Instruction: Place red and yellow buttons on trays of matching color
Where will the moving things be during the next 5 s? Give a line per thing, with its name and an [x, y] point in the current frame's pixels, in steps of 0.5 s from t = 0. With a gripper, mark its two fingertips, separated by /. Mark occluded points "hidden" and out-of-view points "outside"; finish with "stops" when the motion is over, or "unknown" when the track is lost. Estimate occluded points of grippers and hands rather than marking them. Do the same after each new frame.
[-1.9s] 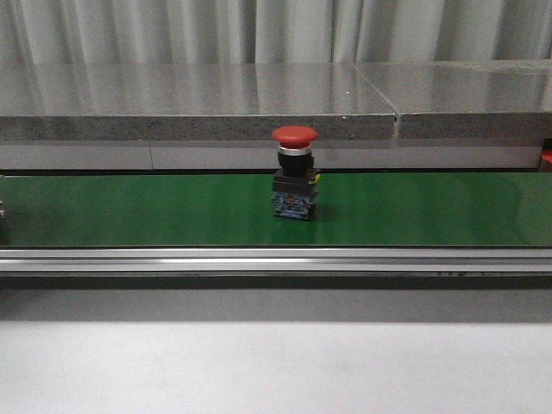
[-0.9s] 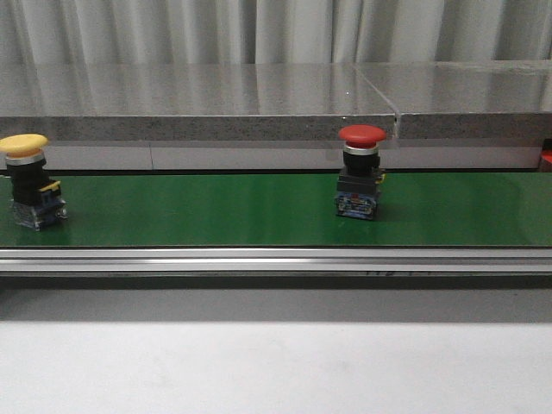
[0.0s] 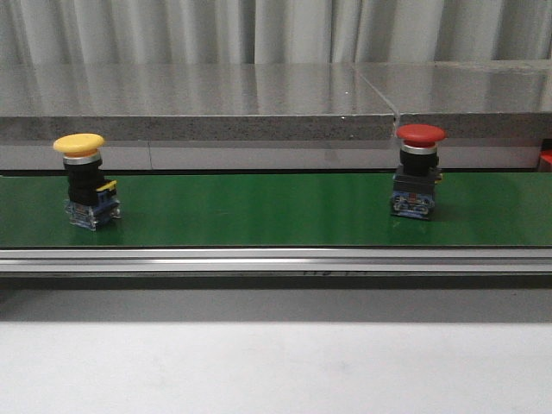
red push button: [417, 172] [450, 171] [483, 171] [516, 171] [549, 171] [542, 100] hidden hidden hidden hidden hidden
yellow push button: [87, 182] [120, 182] [153, 181] [186, 180] [219, 180] [252, 180] [284, 180] [318, 180] [352, 179] [385, 179] [418, 179]
black gripper: outside outside [523, 140]/[550, 138] [507, 166]/[550, 164] [519, 166]/[550, 164] [520, 94]/[550, 93] outside outside outside outside outside

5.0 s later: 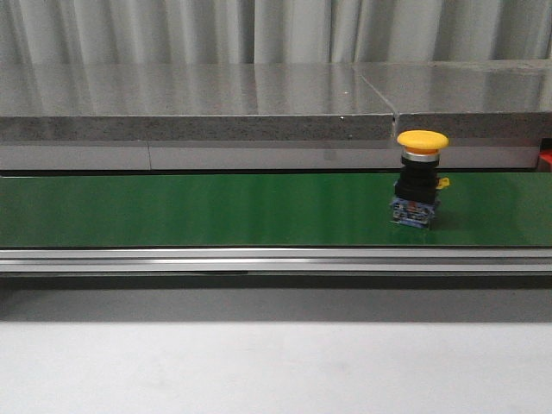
yellow push button: [418, 179] [452, 179] [487, 179] [522, 179] [544, 182] [550, 185] hidden hidden hidden hidden hidden

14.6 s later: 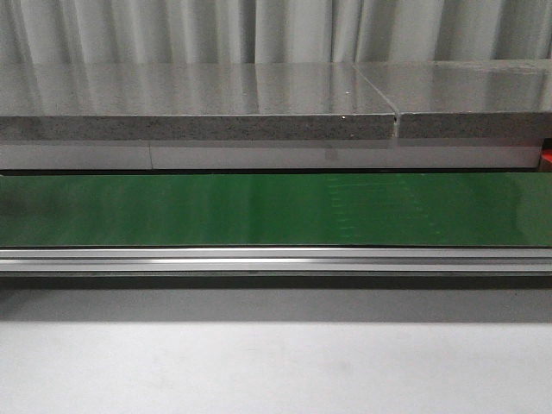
red push button: hidden [0, 174] [12, 170] [41, 170] [71, 170] [103, 169] [135, 169] [166, 169] [196, 169] [229, 168] [258, 168]

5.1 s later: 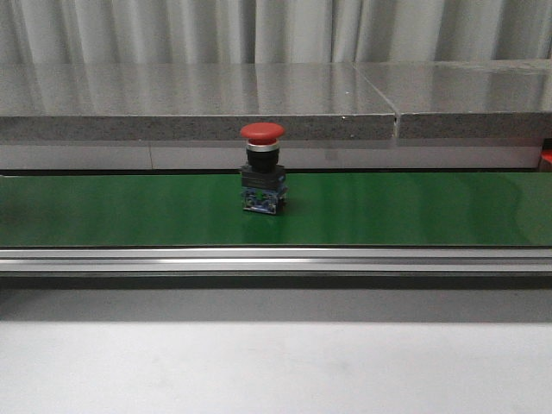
red push button: [263, 168] [294, 168] [325, 168] [358, 168] [392, 168] [425, 167] [457, 167] [489, 167] [508, 166] hidden hidden
yellow push button: hidden hidden [1, 183] [10, 176] [41, 176] [72, 175] [103, 175] [135, 174] [166, 174] [198, 174] [230, 174]

